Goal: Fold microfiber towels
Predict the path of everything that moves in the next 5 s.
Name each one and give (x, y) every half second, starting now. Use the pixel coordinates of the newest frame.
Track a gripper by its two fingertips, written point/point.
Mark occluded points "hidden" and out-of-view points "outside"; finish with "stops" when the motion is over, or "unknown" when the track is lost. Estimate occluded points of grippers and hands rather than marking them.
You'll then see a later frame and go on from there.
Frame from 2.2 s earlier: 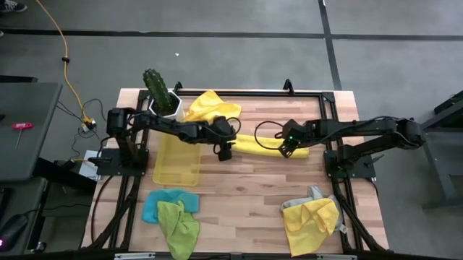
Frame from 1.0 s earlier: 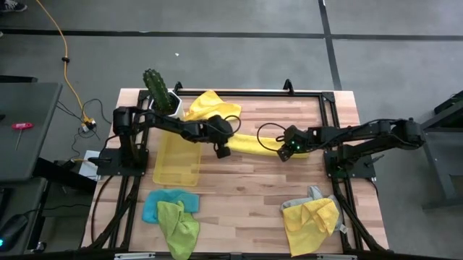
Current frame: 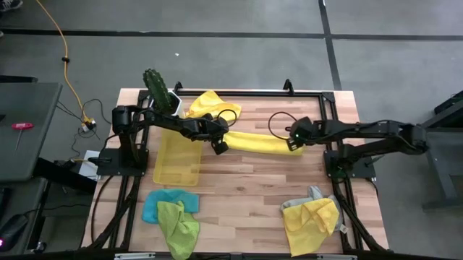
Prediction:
robot's left gripper: (220, 135)/(220, 135) (220, 135)/(220, 135) (221, 135)/(221, 135) (221, 135)/(221, 135) (226, 134)/(226, 134) (228, 137)/(228, 137) (232, 141)/(232, 141) stops
robot's right gripper: (297, 140)/(304, 137) (297, 147)/(304, 146) (296, 147)/(302, 147) (299, 147)/(299, 147) (306, 139)/(306, 139) (311, 126)/(311, 126) (291, 129)/(291, 129) (264, 135)/(264, 135) (252, 138)/(252, 138) (246, 137)/(246, 137) (242, 136)/(244, 135)

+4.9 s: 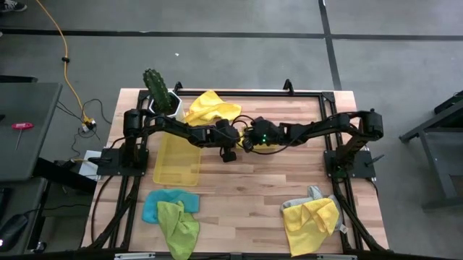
robot's left gripper: (236, 142)/(236, 142) (235, 141)/(235, 142) (240, 145)/(240, 145) (245, 141)/(245, 142) (247, 140)/(245, 149) (246, 138)/(244, 148) (246, 139)/(245, 149) (246, 138)/(245, 148) (246, 139)/(246, 146) (248, 135)/(248, 136) (248, 124)/(248, 124)
robot's right gripper: (244, 136)/(245, 136) (242, 135)/(247, 131) (267, 141)/(272, 135) (274, 143)/(278, 137) stops

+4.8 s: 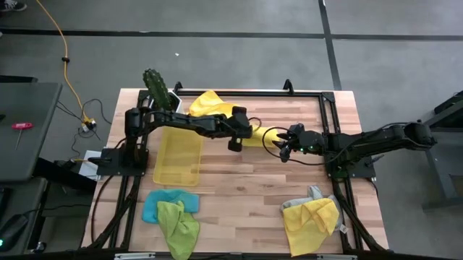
yellow microfiber towel: (256, 136) (254, 132) (250, 130) (248, 132) stops
robot's left gripper: (247, 128)/(247, 128) (247, 121)/(247, 121) (237, 126)/(237, 126) (235, 137)/(235, 138) (236, 137)/(235, 140) (233, 137)/(231, 147) (236, 122)/(237, 130) (241, 135)/(242, 138) (240, 137)/(241, 140) stops
robot's right gripper: (272, 141)/(276, 136) (272, 141)/(276, 136) (272, 141)/(276, 136) (272, 141)/(276, 136) (272, 141)/(276, 136) (272, 141)/(276, 136) (273, 142)/(277, 137) (273, 142)/(278, 136) (273, 142)/(277, 136) (273, 129)/(278, 125) (265, 128)/(270, 126)

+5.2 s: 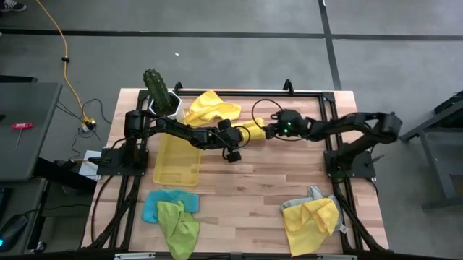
yellow microfiber towel: (246, 132) (246, 132) (246, 132) (238, 129) (222, 123) (197, 138) (191, 149) (190, 153) (187, 156) (186, 158) (185, 160)
robot's left gripper: (239, 139)/(240, 141) (239, 139)/(240, 141) (236, 134)/(237, 137) (216, 126)/(217, 130) (189, 127)/(190, 131) (186, 133)/(187, 137) stops
robot's right gripper: (262, 128)/(268, 126) (254, 132)/(260, 131) (258, 133)/(259, 132) (251, 126)/(251, 126) (229, 117)/(229, 117) (201, 138)/(201, 138) (196, 152)/(196, 152) (200, 156)/(200, 156) (196, 154)/(195, 153) (192, 153)/(192, 152) (190, 151)/(189, 145)

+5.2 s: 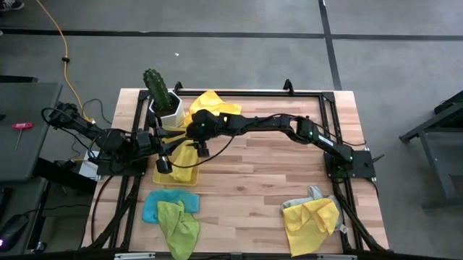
robot's left gripper: (186, 133)/(187, 137) (187, 134)/(188, 138) (188, 136)/(189, 140) (201, 123)/(201, 124) (198, 136)/(198, 136) (195, 144)/(195, 144) (200, 141)/(200, 141) (205, 116)/(205, 116) (211, 103)/(212, 107) (205, 105)/(209, 110) (206, 109)/(209, 113)
robot's right gripper: (188, 145)/(187, 136) (205, 130)/(205, 122) (234, 133)/(235, 125) (260, 122)/(263, 113) stops

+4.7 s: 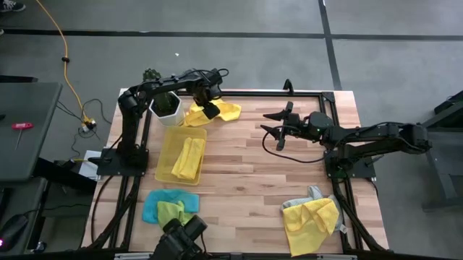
yellow microfiber towel: (211, 109) (211, 110) (225, 110) (246, 132) (247, 141) (247, 147) stops
robot's left gripper: (204, 107)/(209, 113) (209, 112)/(210, 112) (237, 116)/(237, 116) (247, 142)/(247, 142) (249, 169)/(249, 169) (249, 169)/(248, 177) (223, 156)/(220, 164) (220, 150)/(217, 157) (219, 151)/(217, 158) (218, 151)/(215, 158) (217, 153)/(217, 154)
robot's right gripper: (261, 125)/(263, 116) (261, 125)/(263, 116) (263, 119)/(267, 111) (274, 124)/(278, 116) (275, 130)/(278, 122) stops

